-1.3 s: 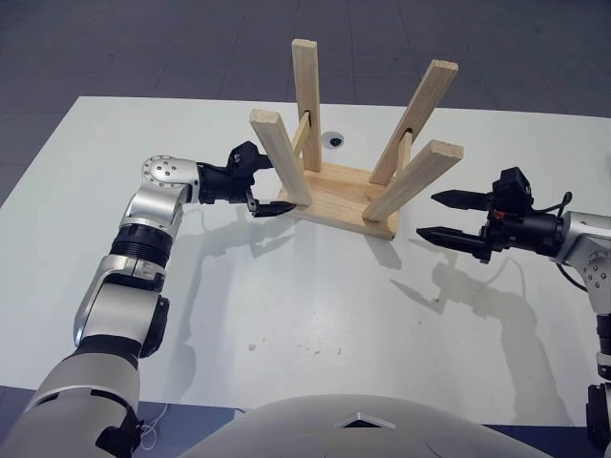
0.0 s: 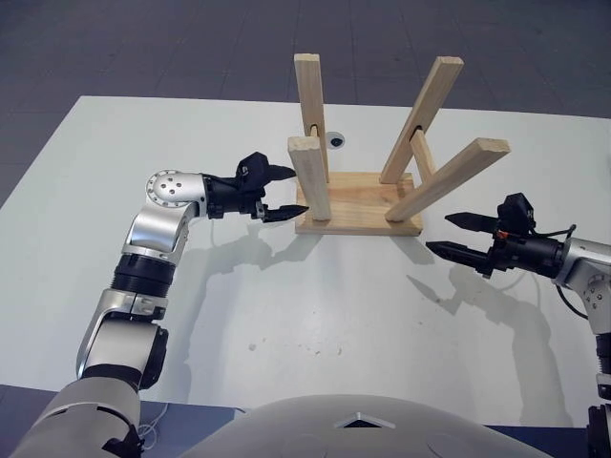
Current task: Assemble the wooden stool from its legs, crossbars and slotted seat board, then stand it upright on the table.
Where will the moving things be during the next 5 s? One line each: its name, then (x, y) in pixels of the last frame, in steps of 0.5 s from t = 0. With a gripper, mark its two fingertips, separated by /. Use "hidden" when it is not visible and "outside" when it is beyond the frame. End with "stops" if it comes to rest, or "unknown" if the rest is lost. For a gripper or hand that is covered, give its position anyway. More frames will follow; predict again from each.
wooden stool: (373, 157) (377, 158) (380, 158) (369, 168) (357, 177) (349, 185) (345, 192) (332, 206) (326, 205) stops
left gripper: (309, 208)/(297, 173) (323, 210)/(313, 186) (336, 213)/(328, 198) (322, 222)/(315, 207) (309, 231)/(301, 215) (301, 238)/(293, 221) (299, 232)/(292, 219) (289, 215)/(282, 209) (237, 156)/(210, 134) (228, 202)/(205, 158) (260, 271)/(252, 225)
right gripper: (425, 244)/(444, 217) (422, 243)/(442, 216) (420, 241)/(440, 215) (406, 247)/(424, 219) (391, 253)/(407, 224) (383, 250)/(397, 226) (388, 236)/(398, 223) (383, 224)/(393, 219) (406, 222)/(428, 206) (406, 261)/(430, 223) (381, 287)/(398, 244)

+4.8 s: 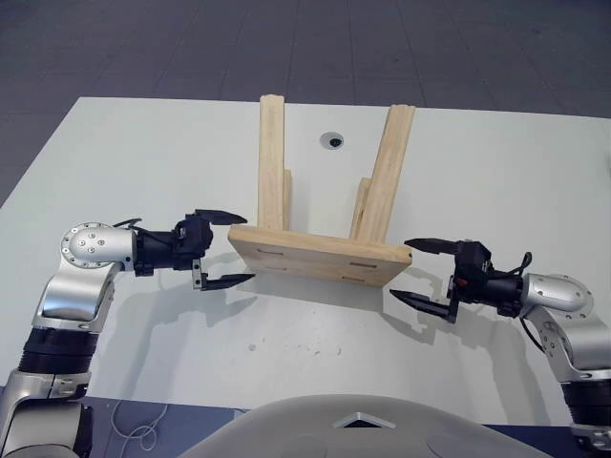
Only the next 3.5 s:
wooden stool: (326, 205) (327, 205) (325, 203) (327, 186) (340, 140) (326, 113) (302, 111) (297, 111)
left gripper: (256, 275)/(247, 221) (264, 267)/(256, 230) (265, 265)/(257, 239) (260, 219)/(252, 207) (276, 133)/(268, 137) (280, 83)/(273, 99) (239, 52)/(238, 95) (189, 76)/(149, 115)
right gripper: (389, 290)/(404, 242) (375, 283)/(392, 246) (381, 274)/(394, 250) (402, 220)/(414, 207) (448, 118)/(445, 135) (472, 76)/(450, 121) (470, 83)/(445, 134) (459, 116)/(474, 147)

